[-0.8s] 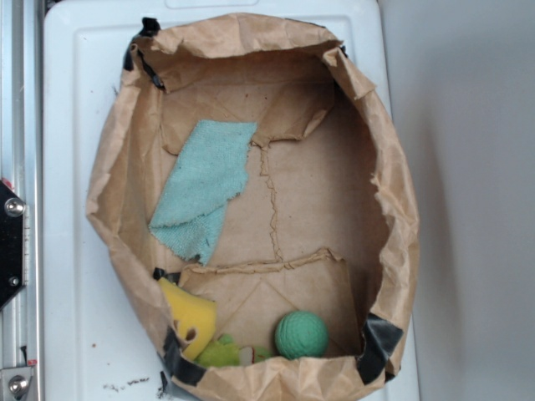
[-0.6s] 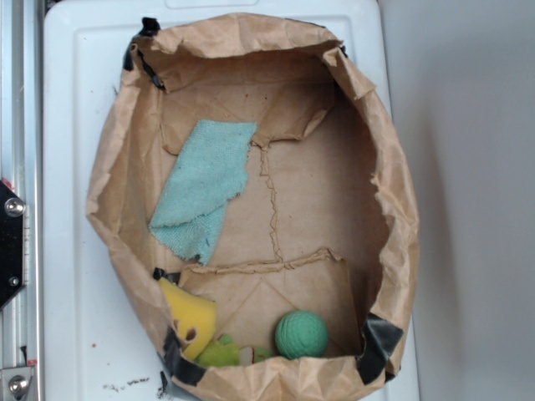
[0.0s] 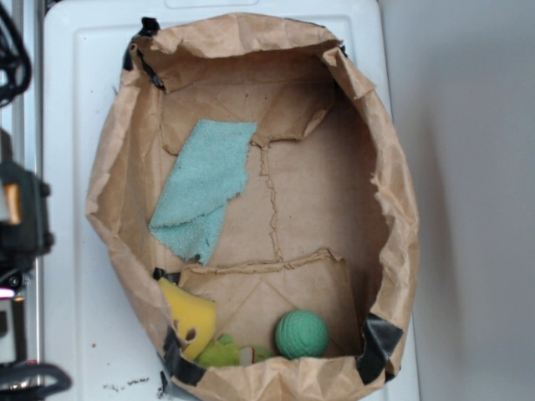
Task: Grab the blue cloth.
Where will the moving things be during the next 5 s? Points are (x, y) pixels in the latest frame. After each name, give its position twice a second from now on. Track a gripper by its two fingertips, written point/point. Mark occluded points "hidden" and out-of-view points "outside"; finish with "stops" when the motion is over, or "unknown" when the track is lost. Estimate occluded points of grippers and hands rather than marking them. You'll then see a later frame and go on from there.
green ball: (301, 336) (301, 336) (301, 336) (301, 336) (298, 333) (290, 325) (283, 316) (279, 311) stops
robot's right gripper: (45, 167)/(49, 294) (146, 133)/(161, 242) (232, 112)/(246, 204) (258, 121)/(272, 199) (264, 163)/(271, 236) (269, 168)/(275, 236) (273, 182)/(275, 224) (275, 195)/(275, 215) (275, 189)/(275, 209) (266, 159)/(265, 194) (251, 127)/(250, 197)

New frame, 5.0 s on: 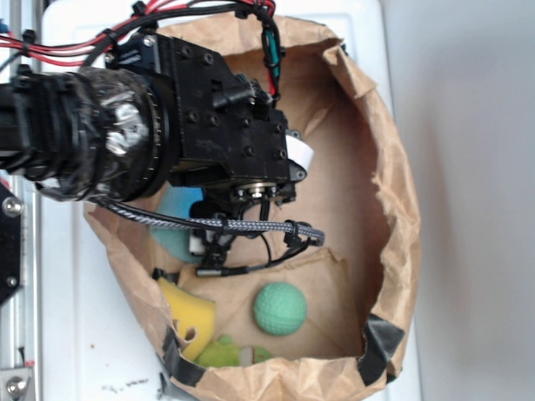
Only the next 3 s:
blue cloth: (202, 189) (202, 189) (202, 189) (201, 191) (199, 194) (191, 206) (182, 224)
green ball: (280, 309) (276, 303) (272, 297) stops
robot's right gripper: (251, 127)/(250, 197) (239, 131)/(236, 200) (235, 145)/(234, 192) (232, 158)/(231, 185) (230, 162)/(230, 181) (235, 157)/(235, 179) (240, 169)/(241, 195)

